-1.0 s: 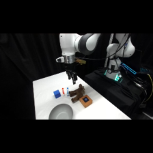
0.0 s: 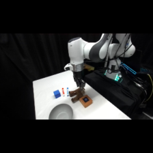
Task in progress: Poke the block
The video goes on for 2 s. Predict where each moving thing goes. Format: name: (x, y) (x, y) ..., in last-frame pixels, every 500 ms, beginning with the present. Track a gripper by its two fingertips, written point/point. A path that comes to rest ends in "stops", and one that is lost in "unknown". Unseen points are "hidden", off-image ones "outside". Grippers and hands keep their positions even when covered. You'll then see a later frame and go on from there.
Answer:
black robot gripper: (79, 88)/(82, 90) (82, 93)/(83, 93) (85, 98)/(86, 99) (85, 98)/(86, 99) (84, 94)/(85, 95)

